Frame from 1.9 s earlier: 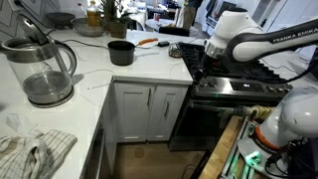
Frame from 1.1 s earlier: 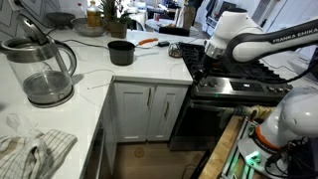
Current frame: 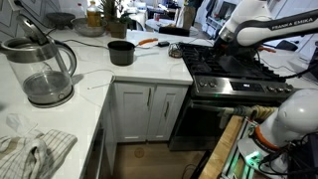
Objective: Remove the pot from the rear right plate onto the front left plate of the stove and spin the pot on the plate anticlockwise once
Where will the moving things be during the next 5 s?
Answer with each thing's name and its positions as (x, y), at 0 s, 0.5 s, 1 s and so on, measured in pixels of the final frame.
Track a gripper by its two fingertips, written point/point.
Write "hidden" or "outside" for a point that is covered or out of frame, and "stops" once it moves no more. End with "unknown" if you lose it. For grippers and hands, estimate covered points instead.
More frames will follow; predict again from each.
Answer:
gripper: (214, 60)/(203, 63) (230, 48)/(217, 48) (247, 44)/(233, 42) (249, 43)/(236, 41) (257, 38)/(243, 36) (266, 37)/(253, 35) (272, 41)/(259, 39) (277, 43)/(264, 41) (275, 43)/(262, 41) (273, 46)/(260, 44) (270, 49)/(259, 47)

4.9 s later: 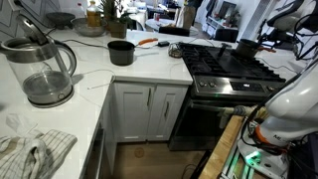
dark saucepan with orange handle: (249, 49) (249, 49) (249, 49) (249, 49) (250, 49) (250, 49) (251, 49) (251, 47) (251, 42) (249, 34) (244, 27)
gripper: (271, 48)/(260, 45) (268, 50)/(257, 48) (261, 50)/(257, 49) (260, 50)/(256, 49) (260, 52)/(254, 50) (256, 52)/(256, 52) (258, 49)/(258, 49) (258, 49)/(257, 49) (260, 44)/(260, 44) (260, 38)/(260, 38) (253, 31)/(253, 31)

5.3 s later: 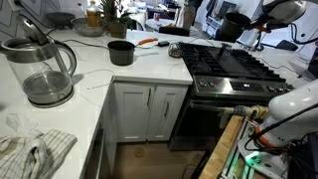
dark saucepan with orange handle: (238, 25) (228, 31) (225, 39) (225, 41) (222, 46) (219, 51) (217, 55) stops
gripper: (247, 31)/(247, 31) (239, 36)/(239, 36) (239, 42)/(239, 43) (240, 45)/(240, 45) (239, 46)/(239, 46) (232, 56)/(232, 56) (231, 57)/(231, 57) (231, 58)/(231, 58) (231, 59)/(231, 59) (231, 57)/(231, 59) (235, 50)/(235, 54)

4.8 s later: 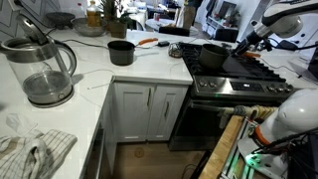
gripper: (233, 53)/(233, 57) (240, 46)/(239, 49) (250, 42)/(248, 46) (251, 52)/(249, 54) (246, 57)/(246, 57) (247, 58)/(247, 58) (248, 57)/(248, 57) (246, 55)/(245, 55) (242, 50)/(242, 50) (238, 47)/(238, 47) (233, 45)/(233, 45)

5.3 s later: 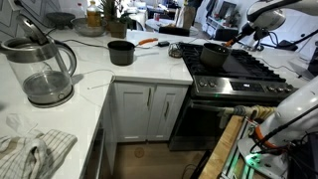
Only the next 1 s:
gripper: (231, 45)/(231, 45) (232, 49)/(232, 49) (243, 50)/(242, 50)

